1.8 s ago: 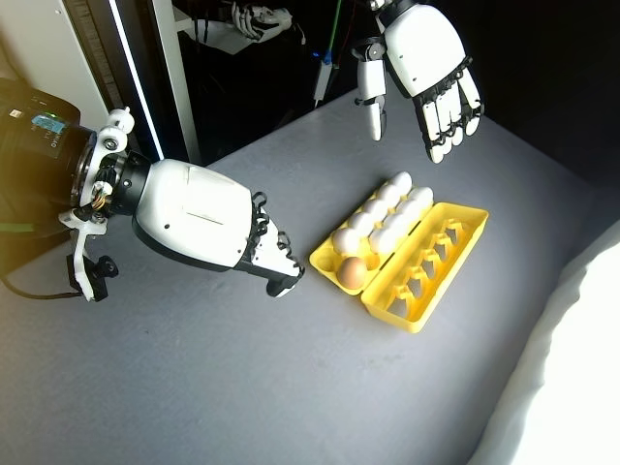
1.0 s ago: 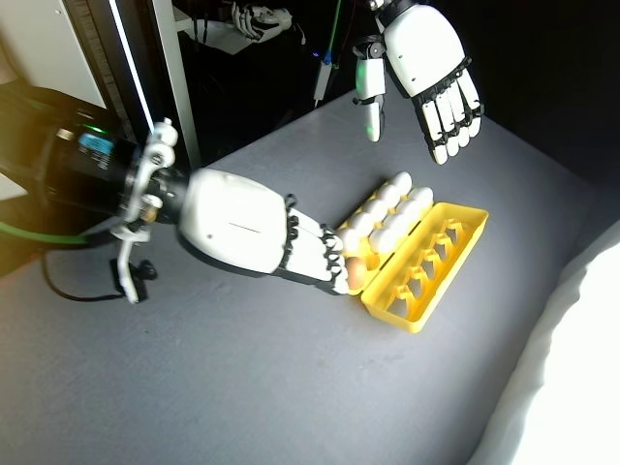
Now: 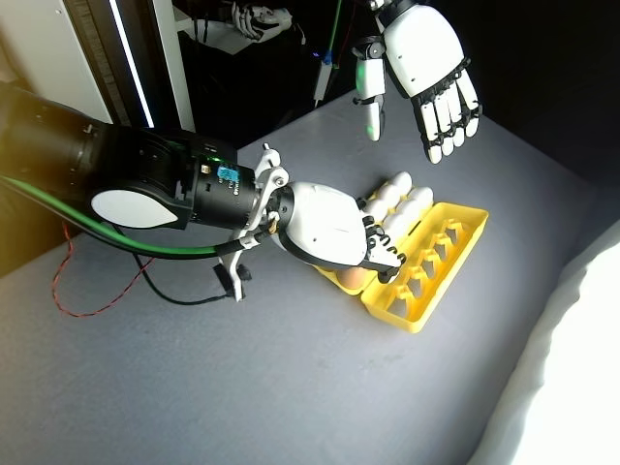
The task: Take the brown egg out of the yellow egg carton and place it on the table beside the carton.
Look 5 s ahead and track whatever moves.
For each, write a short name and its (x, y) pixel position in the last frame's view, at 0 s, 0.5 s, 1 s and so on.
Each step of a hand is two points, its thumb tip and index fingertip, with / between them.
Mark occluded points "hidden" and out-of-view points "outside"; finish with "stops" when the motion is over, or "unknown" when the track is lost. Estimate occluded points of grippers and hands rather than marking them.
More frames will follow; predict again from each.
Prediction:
left robot hand: (334, 244)/(385, 249) (338, 249)/(386, 255) (342, 255)/(388, 262) (345, 260)/(389, 269) (347, 263)/(390, 273) (345, 260)/(380, 271) (345, 258)/(382, 268) (346, 257)/(397, 266) (340, 254)/(394, 262) (346, 252)/(402, 258) (351, 249)/(410, 255)

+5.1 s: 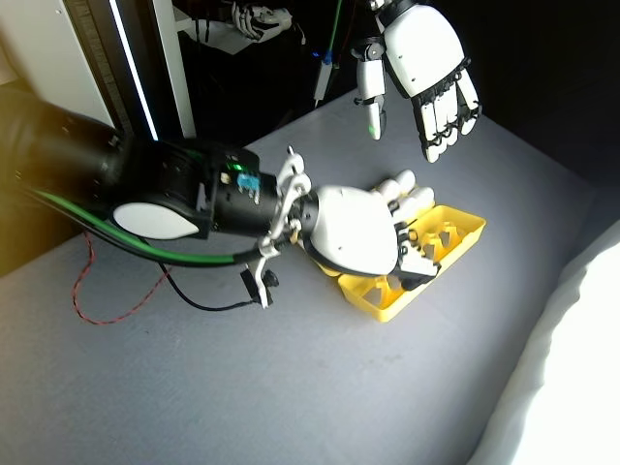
brown egg: hidden hidden hidden (333, 258) (333, 258) (331, 257) (324, 256) (323, 258) (320, 269) (311, 279) (300, 287)
left robot hand: (353, 249)/(412, 254) (338, 247)/(393, 251) (324, 244)/(374, 249) (314, 241)/(361, 244) (314, 240)/(360, 241) (315, 243)/(352, 245) (312, 245)/(340, 248) (311, 248)/(337, 251) (306, 256)/(335, 261) (296, 266)/(327, 271) (285, 272)/(318, 277)

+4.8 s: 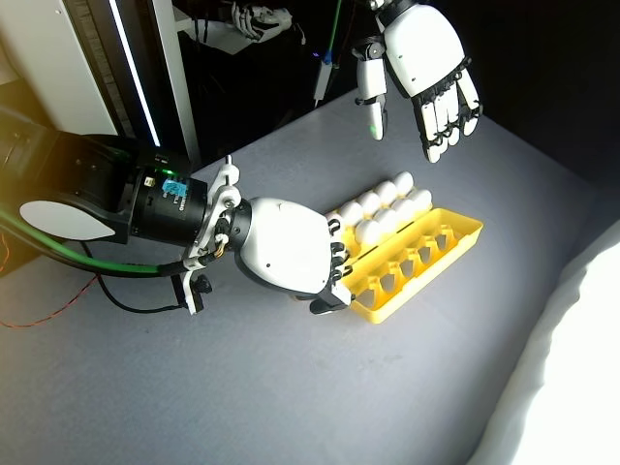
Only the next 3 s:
left robot hand: (287, 272)/(319, 277) (283, 273)/(316, 277) (279, 272)/(319, 277) (276, 267)/(330, 275) (266, 274)/(334, 282) (248, 275)/(322, 275) (229, 267)/(300, 252)

